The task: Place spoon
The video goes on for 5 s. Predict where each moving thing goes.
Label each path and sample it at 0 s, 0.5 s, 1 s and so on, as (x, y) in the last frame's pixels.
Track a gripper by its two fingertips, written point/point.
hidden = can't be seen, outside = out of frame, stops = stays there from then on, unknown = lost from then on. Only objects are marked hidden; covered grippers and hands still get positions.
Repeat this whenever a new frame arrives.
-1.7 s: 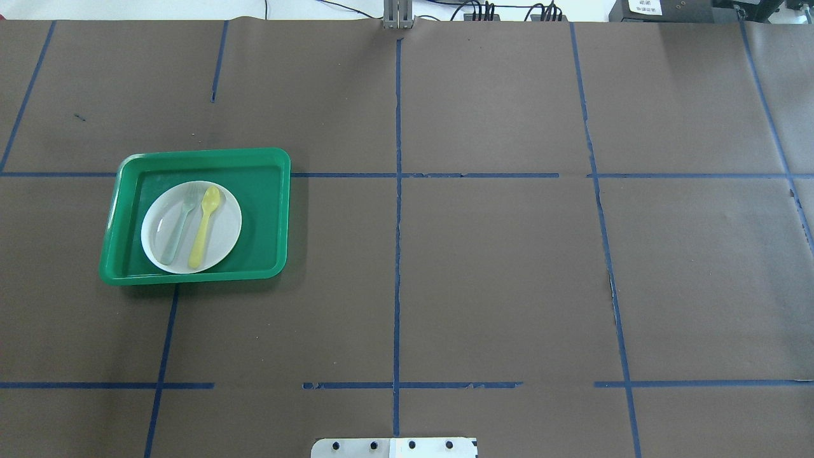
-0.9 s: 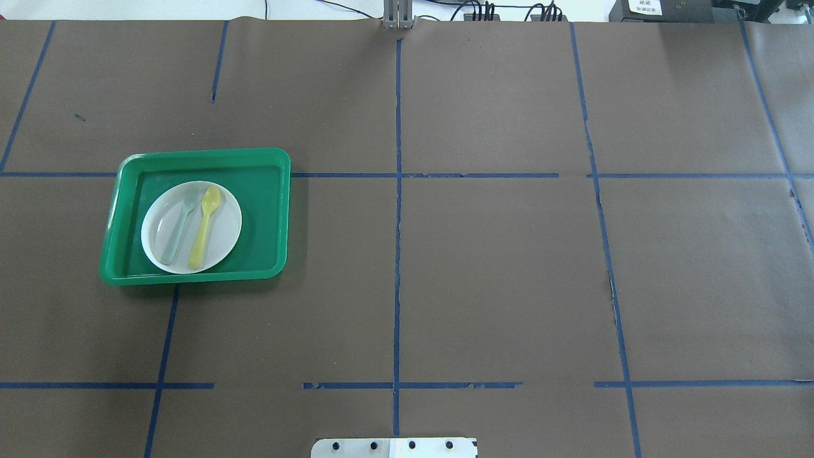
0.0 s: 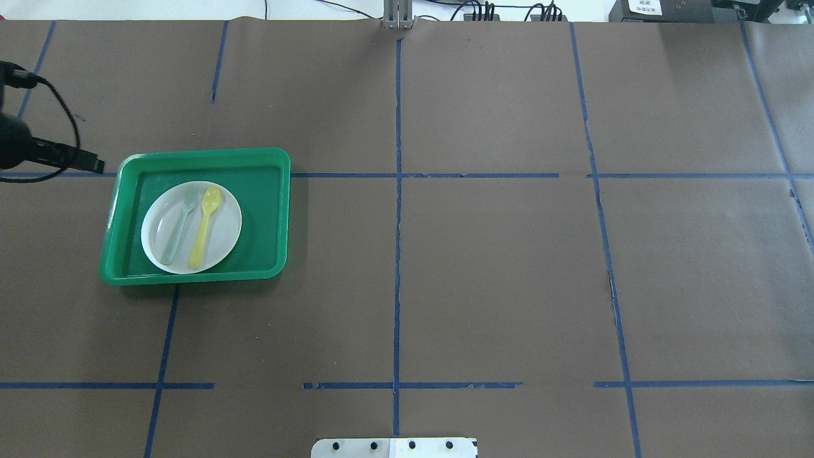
yellow plastic spoon: (205, 225) (205, 225) (205, 225) (205, 225) (205, 225) (205, 225) (205, 225) (206, 225) (205, 217) (203, 206) (201, 195)
robot's left gripper: (54, 160)/(101, 169) (151, 206)/(196, 211) (181, 219)/(220, 223) (192, 220)/(220, 223) (192, 223)/(220, 225) (201, 228)/(223, 230) (201, 230)/(222, 232) (199, 230)/(219, 232) (203, 231)/(211, 232) (196, 218)/(204, 218) (199, 202)/(208, 203)

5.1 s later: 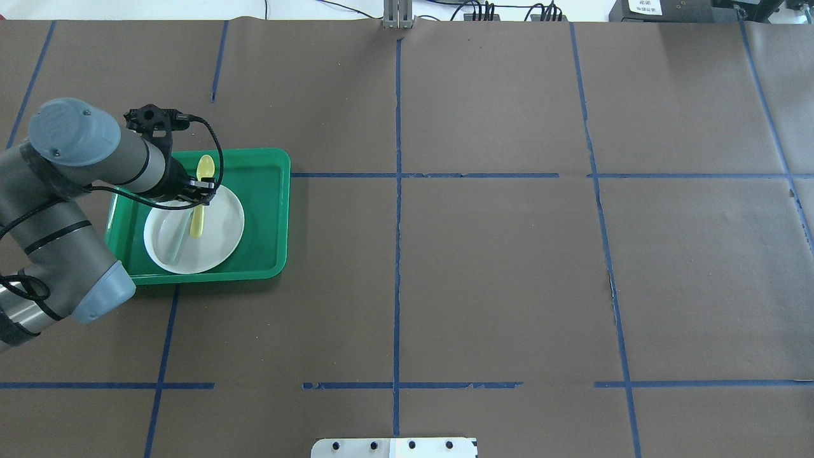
yellow plastic spoon: (201, 193) (233, 198) (259, 205) (264, 211) stops
robot's left gripper: (202, 201)/(211, 201) (234, 196)/(243, 196) (258, 211)/(267, 210) (250, 215)/(279, 213) (233, 190)/(280, 186) (128, 143)/(179, 151) outside outside outside outside outside

